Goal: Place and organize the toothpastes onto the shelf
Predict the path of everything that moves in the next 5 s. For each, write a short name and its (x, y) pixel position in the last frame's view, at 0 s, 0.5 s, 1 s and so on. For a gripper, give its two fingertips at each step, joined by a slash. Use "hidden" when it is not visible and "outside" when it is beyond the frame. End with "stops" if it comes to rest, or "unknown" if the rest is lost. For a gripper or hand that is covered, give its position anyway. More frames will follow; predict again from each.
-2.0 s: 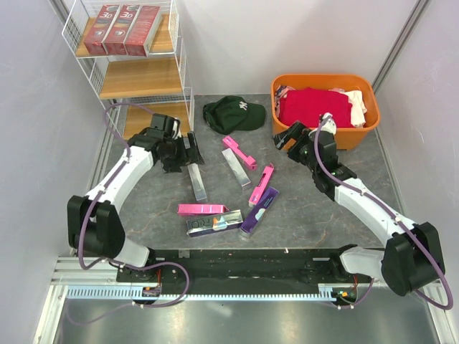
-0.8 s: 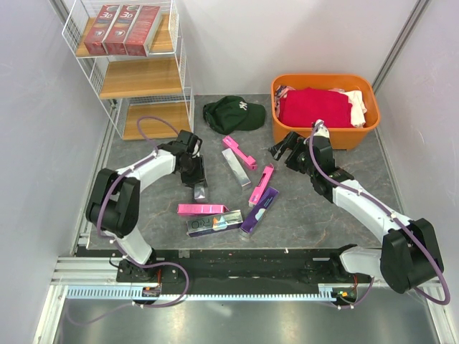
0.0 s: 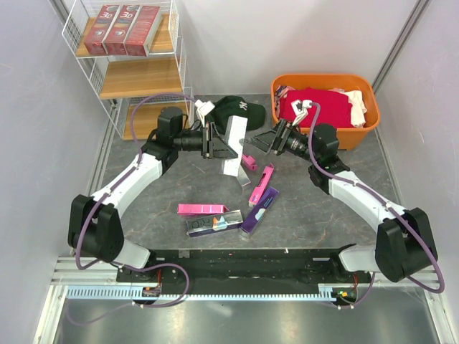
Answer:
silver toothpaste box: (234, 145) (242, 151) (242, 151) (253, 130) (292, 96) (293, 95) (292, 94) (290, 100) (257, 102) (208, 108) (160, 114)
robot's left gripper: (236, 155)/(238, 155) (244, 160)/(244, 162) (244, 159)/(245, 162) (226, 138)/(233, 145) (229, 125)/(233, 133) (252, 112)/(252, 120) (265, 108)/(265, 112) (266, 109)/(266, 111) (229, 109)/(229, 110) (170, 124)/(170, 122) (125, 134)/(125, 130)
robot's right gripper: (246, 140)/(255, 139) (236, 141)/(237, 137) (235, 140)/(235, 138) (247, 113)/(251, 112) (298, 78)/(302, 79) (298, 78)/(300, 79) (297, 78)/(298, 79) (297, 76)/(299, 79) (290, 80)/(294, 86) stops

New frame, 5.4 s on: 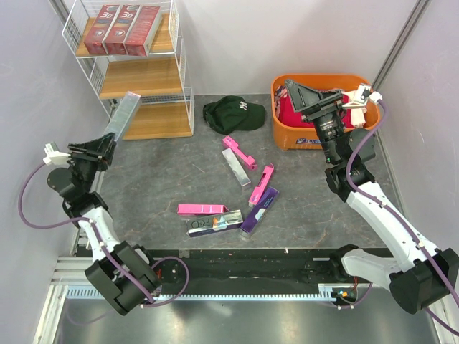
silver toothpaste box: (121, 119) (116, 102) (128, 92) (124, 83) (118, 76) stops
robot's left gripper: (113, 139)/(111, 133) (111, 118)/(109, 111) (127, 107)/(125, 99) (122, 100)/(119, 92) (117, 91)/(114, 83) (122, 97)/(117, 77) (126, 112)/(123, 93) (146, 140)/(151, 123) (160, 163)/(166, 146) (162, 166)/(168, 150) (163, 169)/(170, 152)
robot's right gripper: (287, 80)/(294, 86) (285, 81)/(293, 88) (285, 82)/(293, 90) (285, 83)/(293, 91) (283, 85)/(292, 92) (281, 86)/(291, 94) (275, 92)/(285, 100) (249, 112)/(265, 120) (218, 153)/(238, 150) (227, 168)/(246, 163) (226, 171)/(241, 165)

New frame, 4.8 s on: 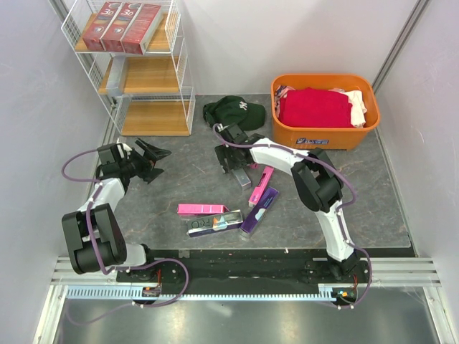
silver toothpaste box: (236, 168) (241, 152) (247, 124) (266, 105) (284, 101) (292, 97) (291, 100) (266, 107) (203, 114) (170, 118) (149, 114)
robot's left gripper: (163, 169)/(169, 152) (163, 170)/(170, 153) (166, 149)/(174, 134) (218, 129)/(225, 121) (259, 126)/(257, 127) (274, 128)/(269, 130) (280, 129)/(277, 130) (262, 131)/(260, 132) (198, 139)/(197, 136) (160, 152)/(160, 148) (151, 137)/(151, 132)
robot's right gripper: (225, 171)/(243, 166) (231, 169)/(240, 165) (232, 133)/(242, 131) (264, 97)/(277, 97) (279, 96)/(288, 97) (287, 89)/(294, 90) (287, 89)/(294, 91) (295, 86)/(308, 94) (297, 86)/(312, 96) (284, 91)/(302, 99) (275, 93)/(294, 100)

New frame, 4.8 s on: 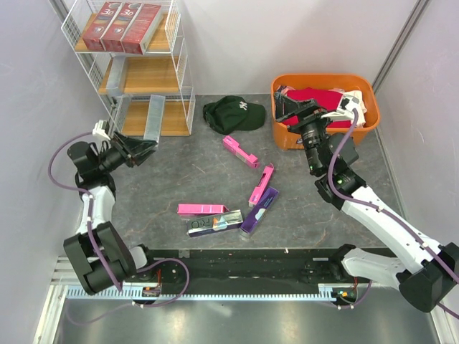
silver toothpaste box: (154, 120) (141, 102) (133, 86) (129, 77) stops
robot's left gripper: (156, 147)/(155, 142) (146, 125)/(145, 119) (139, 107)/(136, 100) (134, 97)/(132, 90) (133, 93)/(130, 85) (140, 118)/(135, 100) (153, 146)/(157, 132) (168, 164)/(184, 154) (188, 169)/(207, 162) (193, 173)/(212, 166) (194, 173)/(213, 166)
robot's right gripper: (277, 93)/(295, 100) (278, 93)/(297, 100) (278, 94)/(297, 102) (279, 95)/(298, 103) (278, 96)/(297, 103) (273, 98)/(293, 105) (254, 108)/(274, 113) (244, 125)/(266, 126) (232, 143)/(253, 141) (227, 150)/(247, 146) (234, 154)/(244, 152)

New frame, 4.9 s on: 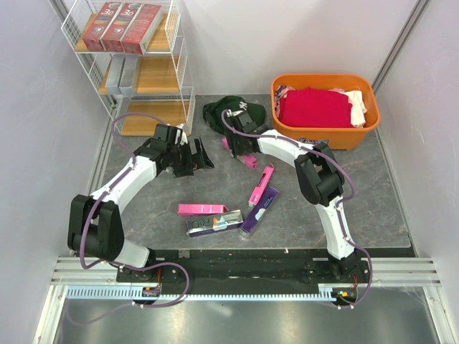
pink toothpaste box: (240, 153) (239, 150) (242, 133) (252, 107) (263, 100) (262, 99) (255, 99) (247, 98) (219, 108) (178, 117) (157, 118)
robot's left gripper: (194, 173)/(213, 166) (194, 171)/(213, 164) (197, 162)/(215, 156) (222, 138)/(233, 134) (236, 129)/(242, 130) (247, 130)/(251, 132) (256, 125)/(257, 126) (248, 122)/(251, 123) (210, 134)/(213, 133) (171, 142)/(173, 140) (159, 138)/(160, 134)
robot's right gripper: (233, 155)/(245, 151) (236, 153)/(240, 152) (240, 125)/(244, 125) (252, 106)/(255, 107) (262, 98)/(263, 99) (261, 98)/(261, 99) (262, 98)/(261, 99) (264, 95)/(261, 100) (260, 99)/(258, 104) (254, 103)/(253, 109) (252, 105)/(254, 112)

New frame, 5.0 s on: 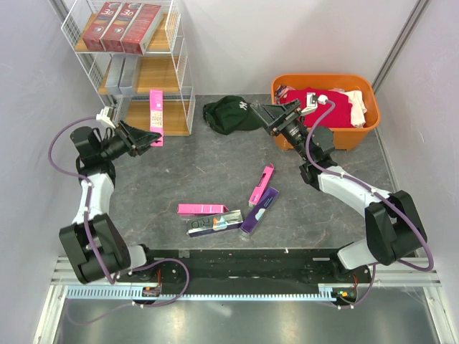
pink toothpaste box: (156, 118) (150, 101) (145, 89) (143, 86) (142, 83) (141, 80) (141, 81) (141, 80) stops
robot's left gripper: (159, 138)/(160, 134) (154, 120)/(153, 116) (150, 106)/(149, 101) (147, 100)/(146, 94) (143, 99)/(140, 88) (141, 95)/(137, 85) (143, 103)/(138, 87) (142, 100)/(140, 94) (141, 98)/(141, 98) (143, 97)/(141, 89) (151, 118)/(148, 103)
robot's right gripper: (252, 105)/(254, 112) (252, 104)/(255, 112) (252, 105)/(255, 113) (252, 105)/(255, 113) (252, 106)/(255, 114) (251, 106)/(255, 114) (251, 107)/(255, 114) (251, 107)/(254, 115) (251, 107)/(254, 115) (250, 109)/(253, 117) (248, 117)/(255, 124)

